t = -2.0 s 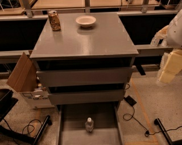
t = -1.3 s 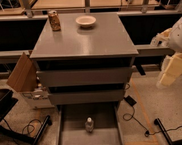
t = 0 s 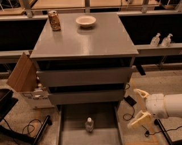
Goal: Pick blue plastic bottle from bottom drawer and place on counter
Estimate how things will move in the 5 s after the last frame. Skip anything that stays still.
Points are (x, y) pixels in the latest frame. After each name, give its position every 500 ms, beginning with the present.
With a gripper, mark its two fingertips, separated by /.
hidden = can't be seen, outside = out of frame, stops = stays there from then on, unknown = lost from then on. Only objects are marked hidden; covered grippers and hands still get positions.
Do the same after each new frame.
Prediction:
robot gripper: (134, 90)/(129, 126) (133, 90)/(127, 126) (127, 97)/(121, 130) (120, 104)/(114, 136) (116, 110)/(110, 141) (113, 111)/(108, 141) (108, 113)/(106, 142) (102, 116)/(102, 144) (97, 117)/(97, 144) (94, 115)/(93, 141) (94, 113)/(92, 138)

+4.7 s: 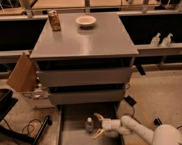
robot gripper: (94, 114)/(93, 139) (93, 113)/(92, 138) (92, 113)/(90, 136) (90, 114)/(88, 134) (88, 114)/(86, 132) (85, 119)/(84, 129) (85, 120)/(84, 129) (85, 120)/(84, 129) (86, 119)/(85, 128) (87, 119)/(86, 128) (88, 118)/(87, 129)

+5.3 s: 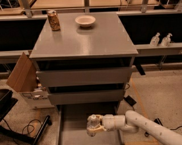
clear plastic bottle with white cap: (92, 125) (92, 123) (92, 121) (96, 114) (99, 107) (102, 89) (105, 69) (107, 48) (108, 33) (107, 30) (106, 30)
robot gripper: (89, 118)/(88, 129) (88, 115)/(87, 127) (88, 112)/(86, 124) (92, 105)/(89, 116) (96, 98)/(92, 107) (98, 80)/(93, 88) (100, 60)/(96, 67) (102, 40)/(97, 45) (104, 26)/(98, 29) (103, 23)/(98, 26) (103, 23)/(98, 26)

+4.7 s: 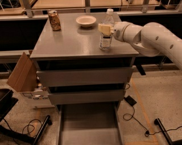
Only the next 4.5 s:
robot gripper: (103, 23)/(99, 26) (103, 23)/(98, 26) (103, 23)/(98, 26) (103, 22)/(97, 27) (104, 21)/(95, 28) (105, 20)/(92, 30) (106, 18)/(92, 30) (114, 15)/(99, 27) (134, 10)/(119, 22) (147, 6)/(133, 19)

